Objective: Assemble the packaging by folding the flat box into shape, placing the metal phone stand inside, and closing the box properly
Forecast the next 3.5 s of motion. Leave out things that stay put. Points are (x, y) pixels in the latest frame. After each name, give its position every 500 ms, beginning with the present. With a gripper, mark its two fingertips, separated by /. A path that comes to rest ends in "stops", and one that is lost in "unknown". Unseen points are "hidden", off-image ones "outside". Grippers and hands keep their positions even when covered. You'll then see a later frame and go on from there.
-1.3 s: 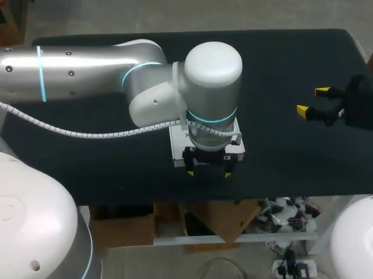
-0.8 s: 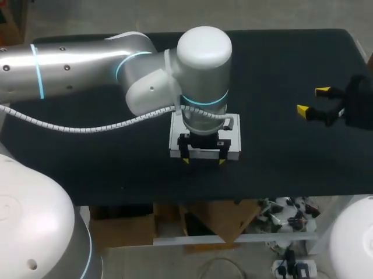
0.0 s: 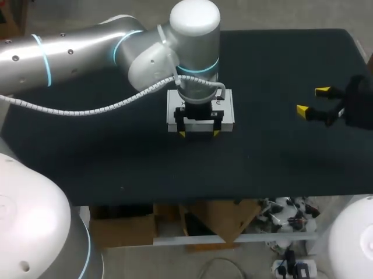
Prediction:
white cardboard box: (200, 110) (196, 92) (192, 74) (190, 64) (190, 59) stops
left gripper: (185, 138)/(214, 137) (182, 119)/(210, 117) (179, 99)/(205, 96) (177, 87)/(203, 85) (178, 82)/(203, 80) (168, 81)/(194, 81) (153, 82)/(178, 87) (163, 87)/(167, 89)

